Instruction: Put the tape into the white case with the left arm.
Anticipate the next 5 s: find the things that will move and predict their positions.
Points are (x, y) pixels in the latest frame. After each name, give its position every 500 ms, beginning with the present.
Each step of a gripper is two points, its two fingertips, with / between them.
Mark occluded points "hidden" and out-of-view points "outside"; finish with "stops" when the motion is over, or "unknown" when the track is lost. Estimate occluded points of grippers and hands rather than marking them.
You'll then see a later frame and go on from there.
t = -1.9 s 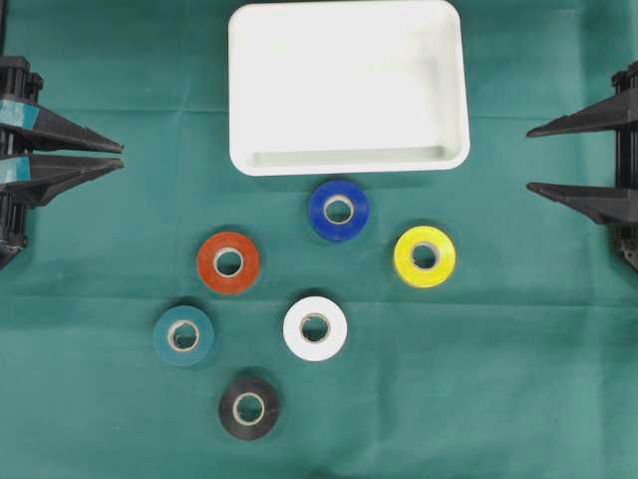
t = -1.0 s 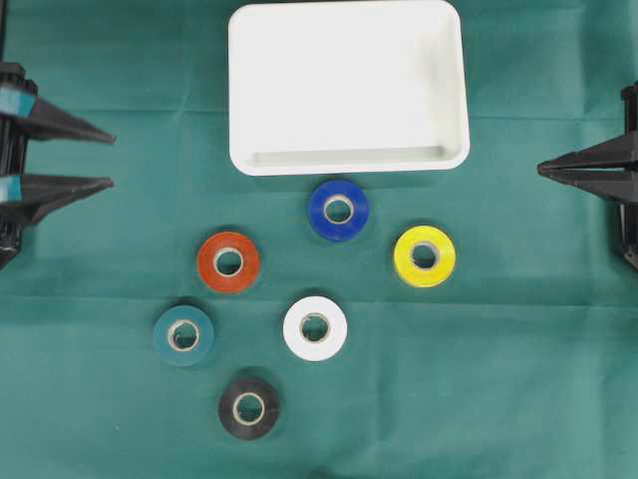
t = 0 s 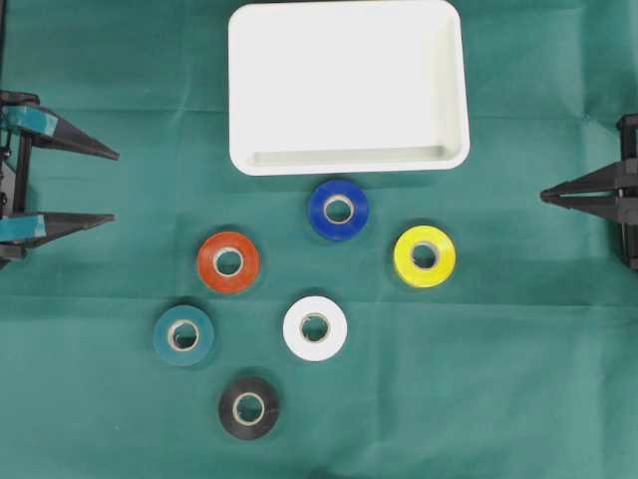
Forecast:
robot's left gripper: (113, 153)/(104, 231) (111, 160)/(101, 235) (129, 173)/(116, 248) (133, 176)/(120, 249) (140, 194)/(122, 268) (171, 247)/(142, 317) (217, 312)/(181, 379) (254, 351)/(218, 414) (261, 351)/(236, 416) (258, 351)/(236, 413) (267, 355)/(247, 416)

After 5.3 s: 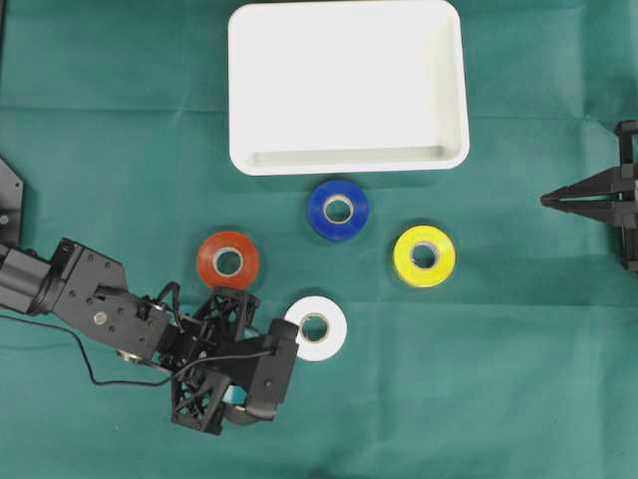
black tape roll: (242, 396) (246, 403) (250, 369) (264, 255) (264, 144) (269, 102) (277, 74) (287, 53) (297, 56) stops
robot's left gripper: (254, 373)/(248, 391) (256, 379)/(251, 395) (257, 374)/(251, 391) (267, 235)/(267, 252) (260, 115)/(264, 131) (258, 64)/(264, 77) (261, 46)/(268, 59) (254, 25)/(280, 76) (232, 70)/(250, 130) (198, 136)/(202, 202) (149, 159)/(145, 227)

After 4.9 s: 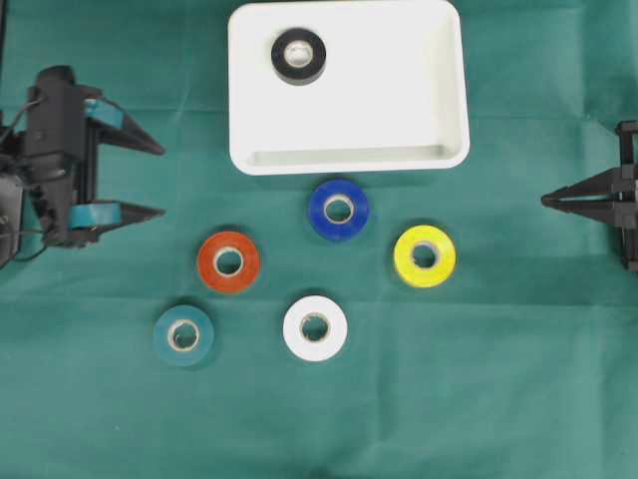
red tape roll: (228, 262) (228, 262) (228, 262) (228, 262) (228, 262) (228, 262) (228, 262) (225, 258) (230, 267) (251, 202) (271, 137)
robot's left gripper: (158, 153)/(156, 221) (132, 164)/(126, 233) (143, 179)/(134, 247) (180, 191)/(172, 256) (221, 203)/(214, 265) (227, 209)/(221, 269) (233, 215)/(228, 272) (231, 236)/(229, 252) (236, 243)/(233, 260) (246, 197)/(246, 215) (268, 115)/(271, 131)

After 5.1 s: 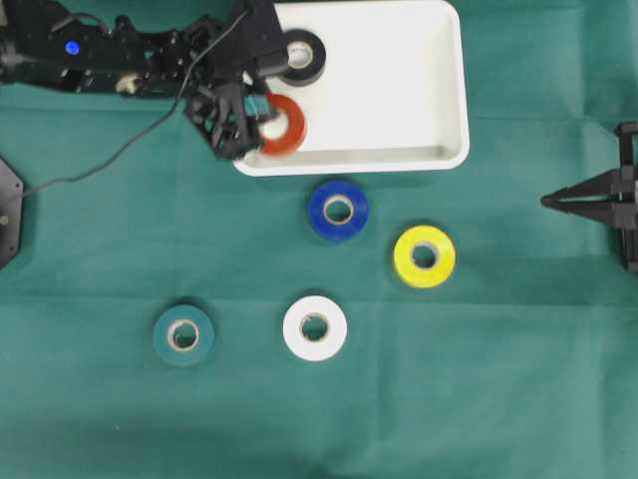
red tape roll: (275, 125) (281, 122) (286, 120) stops
robot's left gripper: (271, 103)/(276, 118) (283, 88)/(287, 103) (280, 82)/(289, 113) (275, 71)/(290, 127) (252, 108)/(259, 171) (217, 149)/(215, 214) (180, 162)/(175, 228) (156, 171)/(148, 237) (159, 173)/(150, 239) (204, 187)/(194, 253) (282, 214)/(269, 278)

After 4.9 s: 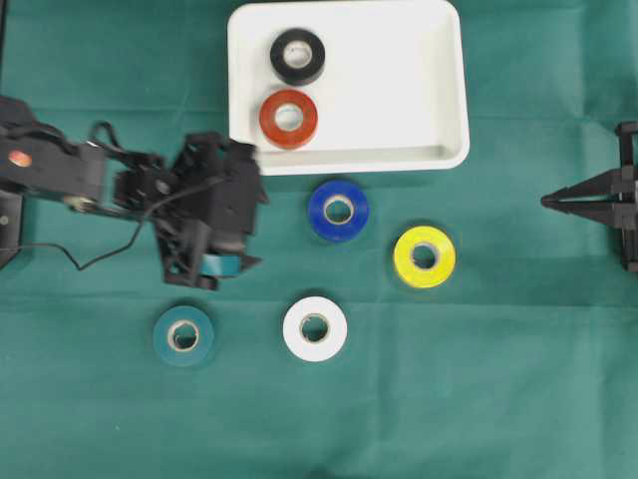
yellow tape roll: (424, 256) (424, 256) (424, 256) (424, 256) (423, 256) (421, 253) (415, 250) (403, 230) (378, 173) (359, 129) (353, 111)
robot's left gripper: (265, 205)/(254, 269) (331, 233)/(317, 297) (393, 255)/(378, 318) (425, 267)/(411, 328) (421, 263)/(409, 320) (418, 280)/(415, 295) (416, 274)/(413, 290) (404, 267)/(400, 284) (374, 196)/(372, 212) (359, 142)/(359, 158) (359, 127)/(359, 143)

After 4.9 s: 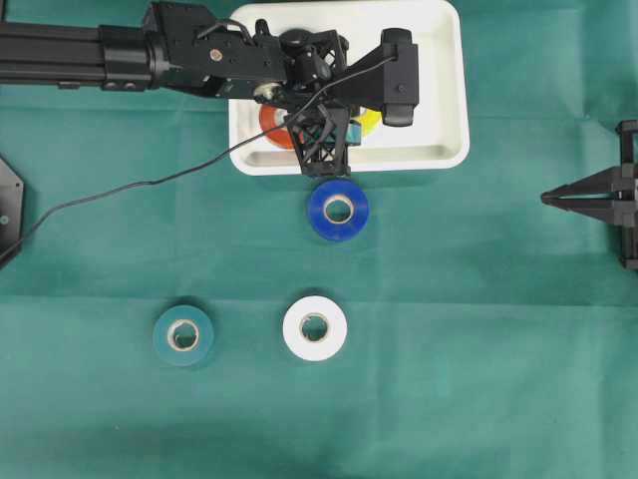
robot's left gripper: (358, 127)/(358, 143) (359, 107)/(358, 163) (332, 111)/(330, 168) (268, 130)/(263, 190) (203, 137)/(197, 198) (180, 150)/(174, 211) (181, 156)/(174, 216) (215, 184)/(202, 244) (254, 190)/(240, 249) (291, 197)/(278, 255) (327, 211)/(313, 267)

